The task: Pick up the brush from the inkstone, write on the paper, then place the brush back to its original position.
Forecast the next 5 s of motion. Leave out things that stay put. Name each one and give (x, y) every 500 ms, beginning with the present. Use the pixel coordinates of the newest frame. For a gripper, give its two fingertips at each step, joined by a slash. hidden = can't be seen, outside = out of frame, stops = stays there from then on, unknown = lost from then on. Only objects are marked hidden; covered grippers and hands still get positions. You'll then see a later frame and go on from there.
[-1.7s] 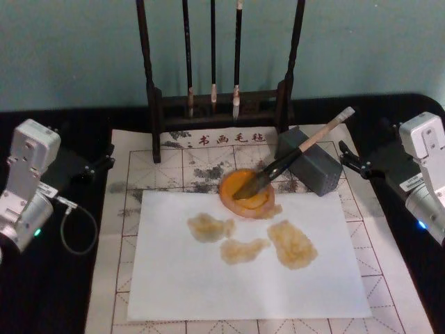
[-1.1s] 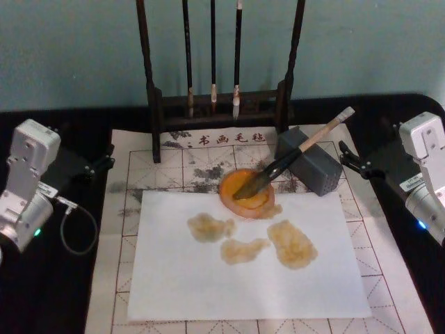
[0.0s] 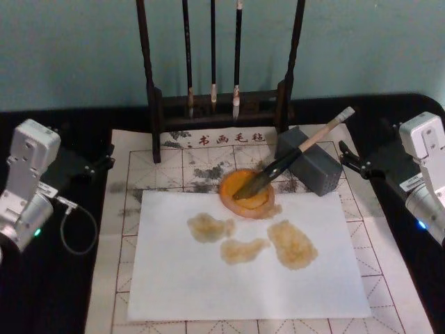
robot's right gripper: (343, 142)/(383, 119) (343, 142)/(383, 119) (343, 142)/(383, 119) (340, 143)/(379, 125) (332, 133)/(365, 133) (326, 120)/(350, 135) (323, 113)/(343, 134) (320, 113)/(340, 135) stops

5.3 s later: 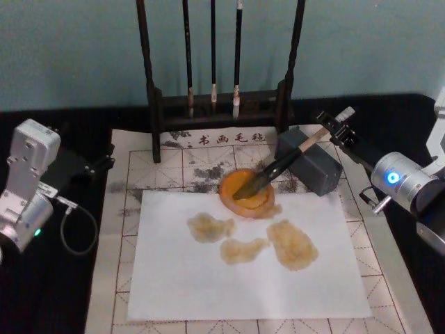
large calligraphy brush with wooden handle: (292, 155) (292, 155) (292, 155) (292, 155) (292, 155) (292, 154) (291, 154) (293, 148) (296, 131) (296, 119) (288, 118)
robot's right gripper: (316, 112)/(336, 135) (313, 104)/(332, 127) (313, 104)/(332, 128) (314, 104)/(333, 129) (315, 105)/(332, 127) (320, 111)/(327, 121) (322, 114)/(326, 119) (324, 108)/(328, 113) (324, 87)/(328, 92) (314, 70)/(320, 72) (296, 69)/(303, 67)

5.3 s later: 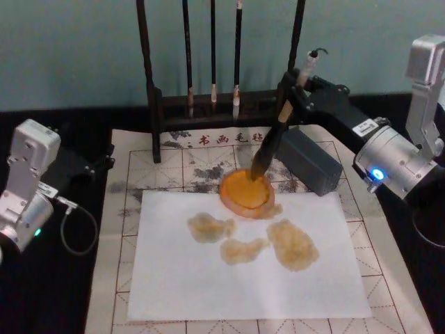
large calligraphy brush with wooden handle: (284, 117) (282, 127) (285, 131) (292, 132) (297, 130) (290, 149) (279, 174) (271, 196) (276, 206) (284, 215) (294, 222)
robot's right gripper: (288, 74)/(295, 71) (284, 86)/(290, 82) (286, 91)/(293, 87) (295, 92)/(302, 88) (300, 90)/(307, 86) (296, 88)/(303, 83) (276, 119)/(281, 113) (270, 159)/(275, 151) (272, 168)/(277, 161) (281, 177)/(285, 169) (293, 188)/(297, 180)

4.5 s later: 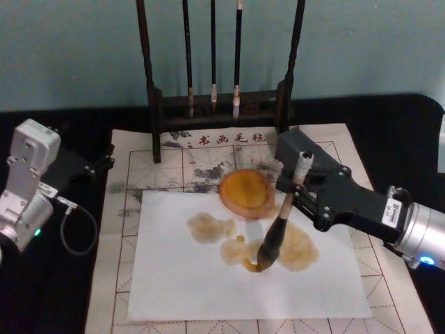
large calligraphy brush with wooden handle: (284, 215) (294, 222) (299, 207) (304, 191) (304, 148) (301, 108) (298, 111) (296, 129) (295, 140) (292, 145) (293, 147)
robot's right gripper: (281, 177)/(285, 169) (293, 188)/(297, 180) (302, 185)/(306, 177) (307, 164)/(312, 156) (312, 107)/(317, 101) (325, 50)/(329, 51) (322, 66)/(326, 69) (323, 87)/(326, 91) (323, 99)/(326, 104) (320, 106)/(323, 111) (322, 109)/(325, 114)

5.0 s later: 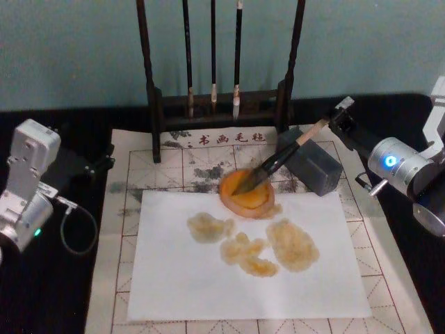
robot's right gripper: (322, 109)/(325, 114) (322, 109)/(326, 114) (320, 106)/(326, 115) (316, 100)/(330, 121) (315, 98)/(332, 123) (319, 107)/(336, 133) (333, 116)/(352, 138) (315, 139)/(349, 138) (308, 160)/(346, 145) stops

